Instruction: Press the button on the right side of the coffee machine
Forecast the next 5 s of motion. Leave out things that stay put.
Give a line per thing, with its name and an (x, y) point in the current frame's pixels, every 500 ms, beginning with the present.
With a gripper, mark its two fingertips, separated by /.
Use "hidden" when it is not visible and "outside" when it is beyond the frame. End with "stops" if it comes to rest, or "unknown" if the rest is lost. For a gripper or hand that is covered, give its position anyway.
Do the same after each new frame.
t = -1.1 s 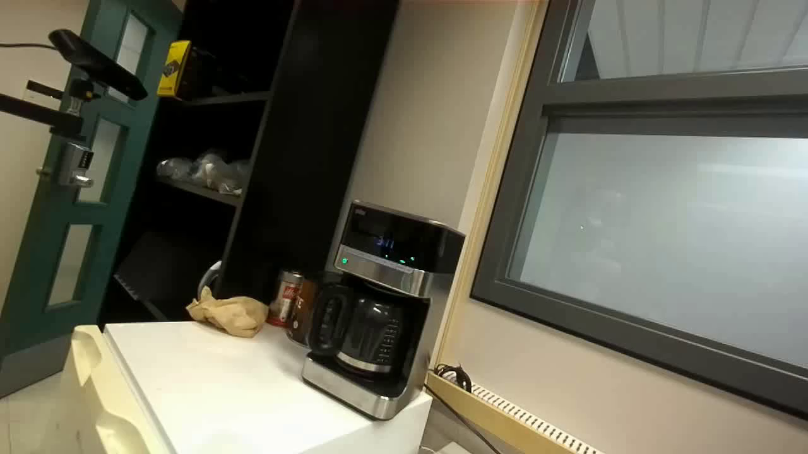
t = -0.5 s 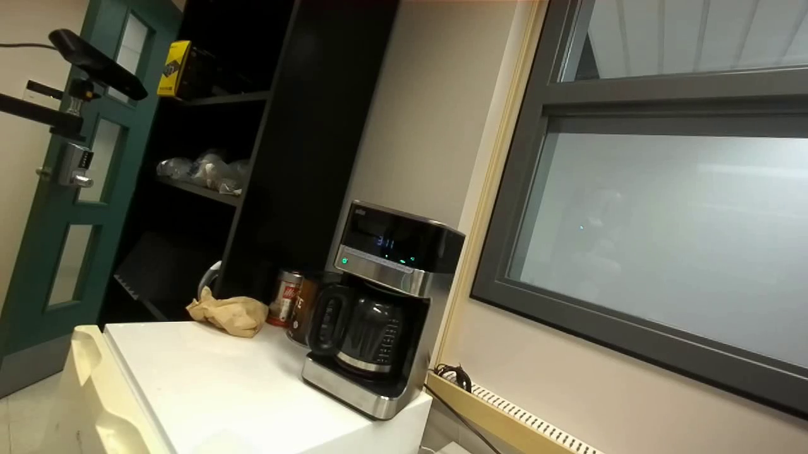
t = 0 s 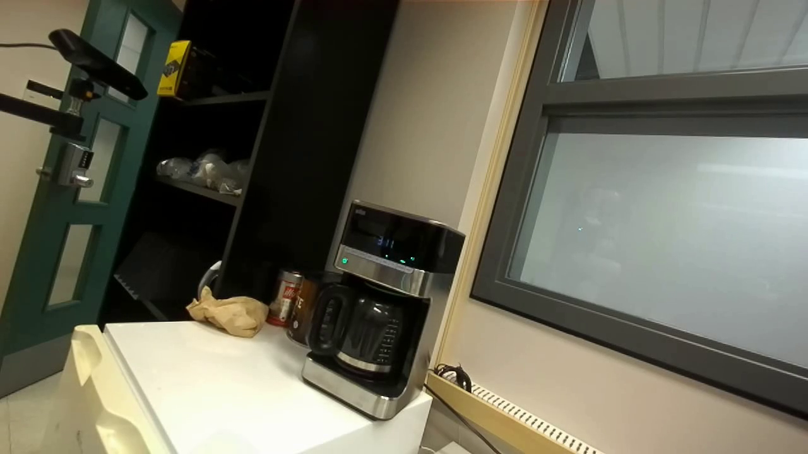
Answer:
black two-finger robot gripper: outside (107, 47)/(186, 34) (269, 146)/(306, 141) (342, 194)/(349, 192) (371, 223)/(377, 222) (377, 239)/(383, 238) (383, 256)/(388, 254) (385, 269)/(390, 267) (374, 269)/(380, 267) (363, 269)/(369, 266) (355, 269)/(361, 266)

